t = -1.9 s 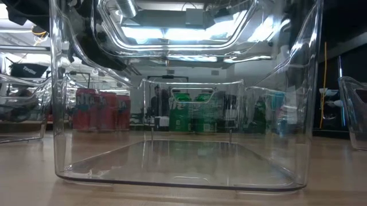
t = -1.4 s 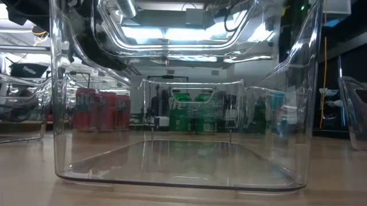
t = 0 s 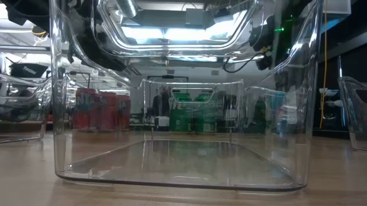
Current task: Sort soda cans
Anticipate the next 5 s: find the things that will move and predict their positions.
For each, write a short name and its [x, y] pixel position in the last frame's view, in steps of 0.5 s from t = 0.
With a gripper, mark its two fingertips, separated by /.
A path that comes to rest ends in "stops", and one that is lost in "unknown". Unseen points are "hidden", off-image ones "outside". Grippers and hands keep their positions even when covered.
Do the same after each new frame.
teal and silver slim can: [279, 113] [279, 113] [279, 113] [279, 113] [279, 108] [274, 78] [279, 46] [313, 30] [353, 30] [364, 44] [366, 67]
robot's right gripper: [286, 98]/[279, 93] [286, 107]/[278, 102] [283, 114]/[275, 109] [279, 118]/[273, 114] [280, 116]/[274, 114] [270, 83]/[262, 82] [280, 45]/[266, 50] [327, 13]/[301, 28] outside/[340, 34] outside/[350, 50] outside/[364, 84]

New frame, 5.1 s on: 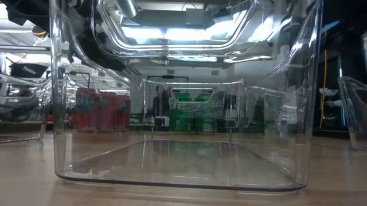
teal and silver slim can: [366, 72] hidden hidden hidden [366, 96] stops
robot's right gripper: outside/[366, 90] outside/[358, 111] outside/[355, 108] outside/[362, 108] outside/[350, 75] [362, 30]/[322, 41] [303, 49]/[283, 47] [285, 68]/[270, 65] [275, 77]/[265, 72] [277, 82]/[269, 78] [273, 81]/[265, 76]

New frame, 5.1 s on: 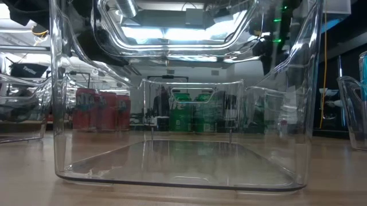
silver Diet Coke can: [285, 113] [285, 113] [285, 113] [285, 113] [285, 113] [285, 113] [284, 112] [274, 92] [260, 61] [268, 45] [338, 20]
robot's right gripper: [271, 82]/[263, 77] [273, 90]/[263, 85] [276, 97]/[265, 93] [276, 101]/[264, 98] [281, 107]/[269, 103] [277, 110]/[266, 106] [276, 109]/[267, 106] [270, 89]/[260, 88] [265, 58]/[252, 59] [281, 26]/[260, 34] outside

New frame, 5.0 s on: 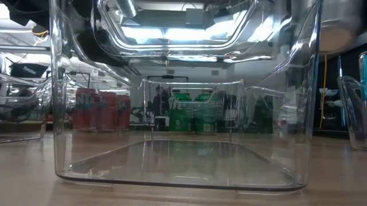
silver Diet Coke can: [338, 20] [361, 10] hidden hidden hidden hidden hidden hidden hidden hidden hidden
robot's right gripper: outside outside outside outside outside outside outside outside/[338, 20] [269, 43]/[248, 40] [256, 63]/[240, 57] [268, 75]/[256, 68]

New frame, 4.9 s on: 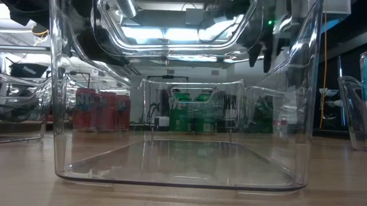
silver Diet Coke can: [281, 115] [281, 115] [281, 115] [281, 115] [281, 115] [281, 115] [280, 114] [279, 113] [278, 112] [265, 89] [250, 65]
robot's right gripper: [264, 73]/[251, 67] [280, 79]/[270, 72] [279, 80]/[269, 73] [282, 87]/[276, 82] [285, 95]/[279, 90] [281, 99]/[277, 94] [283, 108]/[278, 104] [283, 113]/[279, 110] [282, 109]/[277, 107] [269, 83]/[262, 82] [254, 55]/[245, 55]

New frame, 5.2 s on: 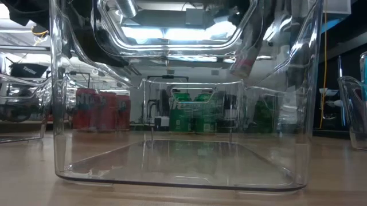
robot's right gripper: [251, 46]/[241, 47] [267, 13]/[250, 20] outside outside outside outside outside outside outside outside outside/[334, 24]

